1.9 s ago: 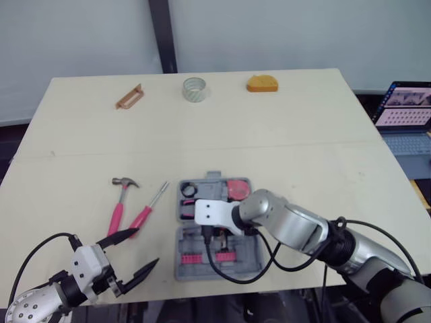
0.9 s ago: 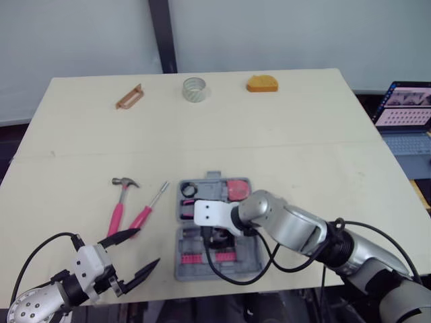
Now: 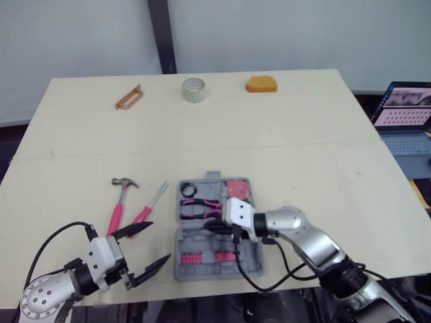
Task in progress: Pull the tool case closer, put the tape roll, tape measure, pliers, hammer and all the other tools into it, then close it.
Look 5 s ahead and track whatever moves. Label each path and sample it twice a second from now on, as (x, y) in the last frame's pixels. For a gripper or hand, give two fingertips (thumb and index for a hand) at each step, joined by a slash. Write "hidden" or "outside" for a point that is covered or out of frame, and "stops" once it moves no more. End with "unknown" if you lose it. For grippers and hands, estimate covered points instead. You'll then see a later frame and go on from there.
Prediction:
left gripper: (154, 222)/(171, 254) (154, 221)/(171, 253) (154, 220)/(171, 252) (155, 218)/(171, 250) (150, 211)/(168, 238) (40, 201)/(73, 211) (8, 220)/(43, 219) (49, 208)/(81, 209) (101, 194)/(128, 196) (113, 197)/(135, 196) (120, 191)/(133, 191)
right gripper: (203, 224)/(203, 227) (207, 227)/(207, 229) (207, 229)/(207, 231) (207, 231)/(207, 233) (222, 207)/(222, 211) (320, 193)/(304, 208) (351, 194)/(329, 203) (308, 174)/(293, 191) (236, 161)/(229, 190) (227, 156)/(220, 186) (228, 157)/(220, 187)

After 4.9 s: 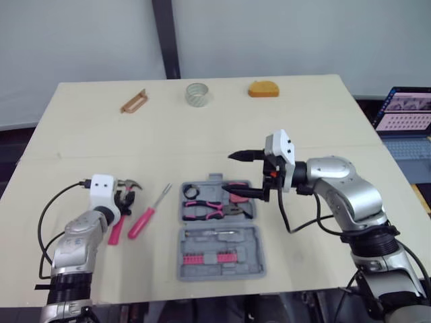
pink-handled hammer: (123, 209) (123, 207) (121, 206) (114, 201) (110, 186) (145, 202) (181, 218) (199, 230) (213, 240) (221, 244) (223, 244)
left gripper: (119, 192)/(133, 192) (124, 188)/(132, 188) (126, 186)/(131, 186) (125, 181)/(130, 182) (138, 170)/(140, 174) (176, 192)/(178, 197) (215, 214)/(216, 220) (231, 227)/(233, 232) (242, 238)/(244, 242) (248, 242)/(249, 248) (250, 242)/(251, 247)
right gripper: (228, 157)/(220, 186) (227, 158)/(220, 188) (227, 158)/(221, 189) (230, 158)/(224, 189) (242, 169)/(239, 201) (254, 187)/(253, 220) (265, 205)/(266, 239) (274, 209)/(276, 244) (282, 210)/(286, 245) stops

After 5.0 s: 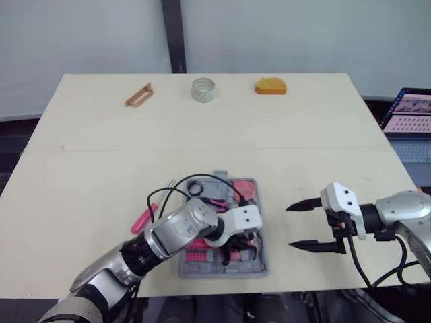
left gripper: (250, 242)/(251, 247) (251, 240)/(252, 249) (253, 230)/(256, 257) (247, 213)/(253, 243) (232, 214)/(236, 246) (228, 229)/(230, 251) (228, 228)/(231, 247) (235, 234)/(237, 254) (242, 237)/(244, 257) (243, 238)/(246, 259) (244, 240)/(247, 258)
human hand: outside outside outside outside outside (406, 168)/(401, 160) (403, 163)/(396, 152) outside outside outside outside

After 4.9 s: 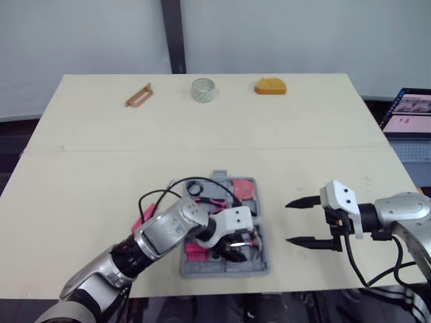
left gripper: (244, 239)/(247, 260) (243, 243)/(245, 252) (241, 237)/(243, 242) (244, 238)/(246, 243) (246, 239)/(248, 246) (246, 233)/(248, 245) (243, 210)/(247, 223) (238, 210)/(242, 220) (229, 237)/(231, 240) (227, 240)/(228, 242) (227, 240)/(228, 243)
human hand: outside outside outside outside (416, 182)/(419, 171) (405, 166)/(398, 154) outside outside outside outside outside

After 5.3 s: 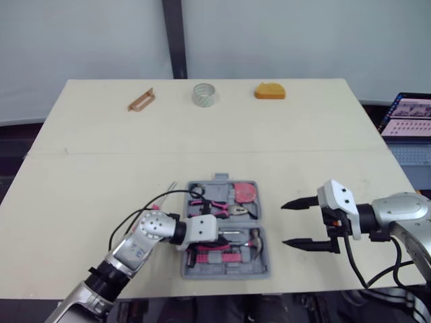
pink-handled screwdriver: (153, 211) (153, 212) (151, 213) (150, 213) (149, 213) (149, 213) (148, 214) (146, 211) (143, 208) (155, 218) (177, 236)
left gripper: (227, 241)/(228, 244) (226, 242)/(228, 245) (217, 219)/(221, 237) (129, 198)/(147, 217) (92, 206)/(115, 218) (115, 208)/(136, 221) (139, 209)/(158, 224) (139, 207)/(154, 217) (140, 204)/(151, 210) (152, 214)/(160, 220) (172, 232)/(178, 240)
right gripper: (280, 208)/(281, 242) (281, 208)/(282, 242) (287, 203)/(286, 234) (322, 194)/(312, 214) (323, 191)/(312, 208) (297, 187)/(289, 209) (270, 182)/(266, 210) (267, 180)/(263, 209) (264, 178)/(261, 209) (265, 185)/(263, 217) (268, 198)/(269, 231)

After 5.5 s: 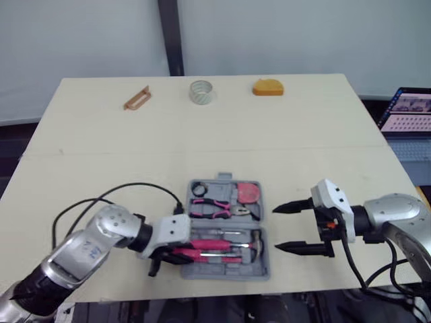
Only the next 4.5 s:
pink-handled hammer: (224, 245) (224, 245) (226, 245) (226, 245) (226, 245) (227, 245) (228, 245) (229, 242) (230, 238) (230, 238)
pink-handled screwdriver: (199, 254) (210, 266) (218, 266) (223, 267) (224, 268) (225, 268) (225, 267) (227, 264) stops
grey tool case: (225, 229) (225, 229) (227, 229) (228, 229) (228, 229) (228, 229) (229, 229) (231, 226) (231, 223) (230, 223)
clear tester screwdriver: (216, 232) (216, 232) (218, 231) (218, 231) (218, 231) (218, 231) (220, 231) (222, 229) (223, 225) (222, 225)
left gripper: (193, 250)/(195, 260) (206, 261)/(208, 272) (214, 261)/(216, 273) (218, 262)/(220, 273) (220, 262)/(222, 275) (220, 262)/(222, 275) (221, 261)/(223, 274) (223, 255)/(224, 277) (223, 244)/(224, 278) (217, 236)/(219, 265)
right gripper: (271, 211)/(274, 246) (275, 215)/(277, 250) stops

